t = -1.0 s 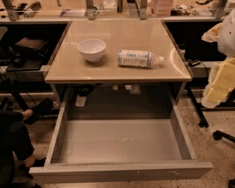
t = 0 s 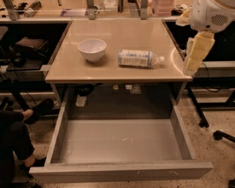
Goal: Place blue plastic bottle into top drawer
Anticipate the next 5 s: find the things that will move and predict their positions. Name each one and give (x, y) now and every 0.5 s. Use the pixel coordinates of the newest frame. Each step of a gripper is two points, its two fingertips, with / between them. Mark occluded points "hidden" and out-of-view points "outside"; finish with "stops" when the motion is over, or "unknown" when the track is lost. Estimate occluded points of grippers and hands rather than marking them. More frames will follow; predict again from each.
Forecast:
clear plastic bottle with blue and white label: (139, 59) (139, 59) (139, 59) (139, 59) (139, 59) (139, 59) (139, 59) (139, 59) (139, 58) (148, 52) (162, 35)
robot gripper with yellow fingers: (188, 74)/(177, 23) (175, 64)/(167, 17) (162, 54)/(157, 11) (154, 51)/(150, 11) (154, 62)/(151, 20) (149, 67)/(143, 35) (146, 68)/(140, 41) (143, 67)/(139, 44) (140, 62)/(137, 49) (148, 58)/(146, 42) (163, 44)/(163, 23)

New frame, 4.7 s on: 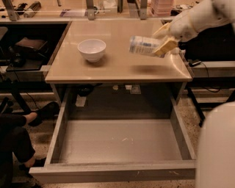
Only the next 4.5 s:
clear plastic bottle with blue and white label: (153, 47) (167, 28) (172, 39) (170, 62) (161, 79) (155, 100) (152, 109) (148, 117) (142, 123) (138, 127)
robot gripper with yellow fingers: (153, 54)/(152, 37) (168, 40)/(168, 16) (174, 53)/(174, 26) (171, 75)/(170, 50) (161, 90)/(159, 68) (155, 109)/(153, 89) (151, 118)/(150, 100) (147, 125)/(146, 107) (141, 130)/(140, 114) (137, 134)/(136, 118)

